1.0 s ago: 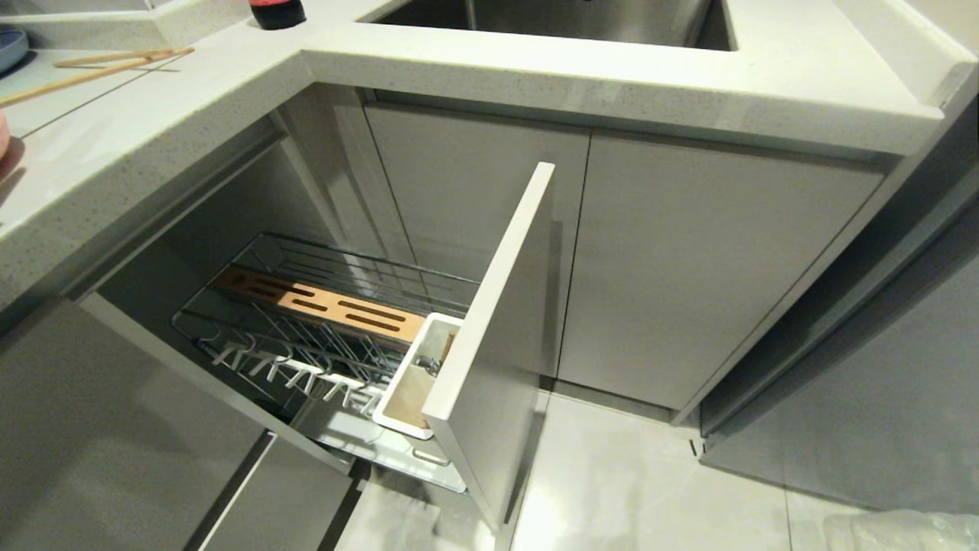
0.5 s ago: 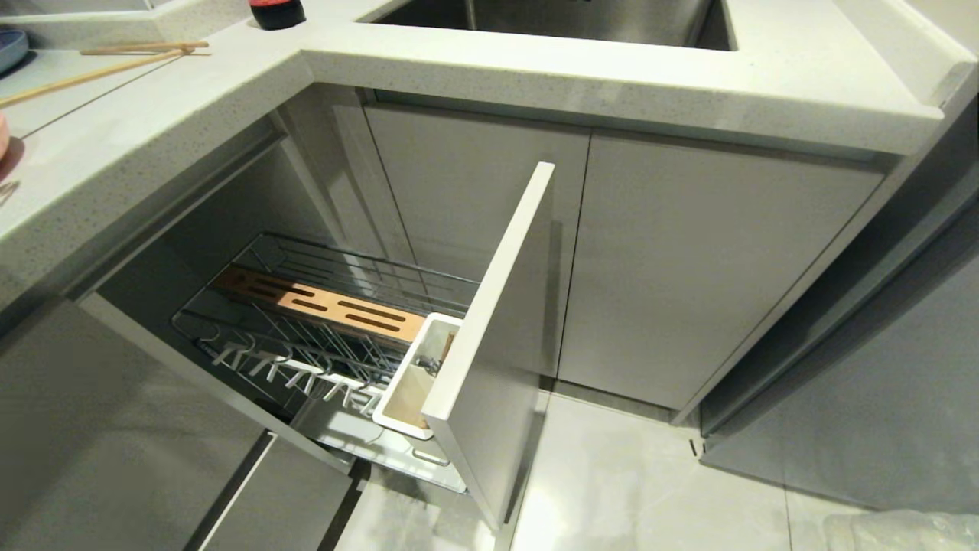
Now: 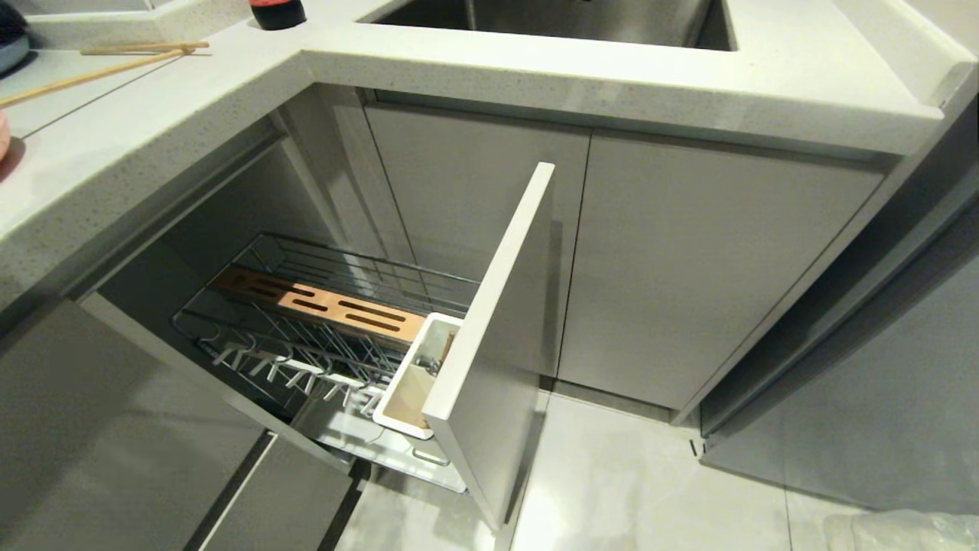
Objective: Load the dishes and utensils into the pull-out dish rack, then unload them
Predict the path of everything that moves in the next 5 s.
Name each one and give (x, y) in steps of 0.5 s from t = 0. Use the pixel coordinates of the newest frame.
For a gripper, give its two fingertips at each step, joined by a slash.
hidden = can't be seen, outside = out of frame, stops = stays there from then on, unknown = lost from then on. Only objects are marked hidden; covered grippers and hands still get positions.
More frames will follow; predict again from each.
pull-out dish rack with grey front panel: (401, 349) (401, 349) (401, 349) (401, 349) (401, 349) (397, 348) (374, 341) (333, 327) (305, 317) (280, 308) (256, 298)
robot's left gripper: (41, 43)/(42, 42) (271, 210)/(272, 209) (332, 179)/(333, 178) (467, 230)/(469, 229) (531, 328)/(533, 328) (511, 331)/(512, 331) (471, 316)/(472, 316) (396, 294)/(398, 294) (274, 265)/(276, 265) (263, 255)/(265, 256) (230, 170)/(232, 170)

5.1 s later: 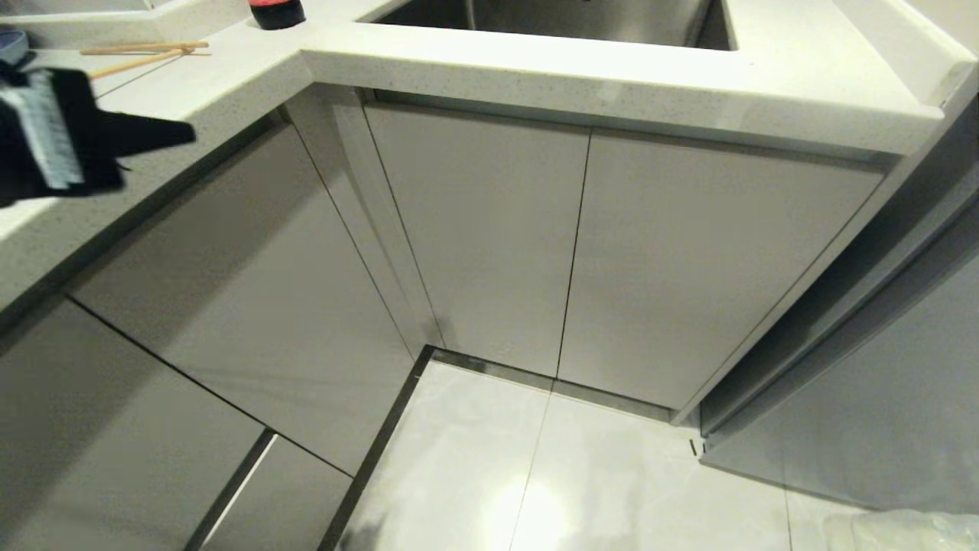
pull-out dish rack with grey front panel: (252, 297) (252, 297) (252, 297) (252, 297) (252, 297) (259, 300) (294, 318) (314, 345) (332, 372) (345, 392) (350, 401)
wooden chopstick: (145, 49) (145, 49) (145, 49) (145, 49) (145, 49) (158, 60) (208, 106) (245, 145) (277, 182) (298, 210) (306, 220)
robot's left gripper: (193, 148)/(195, 148) outside outside outside outside stops

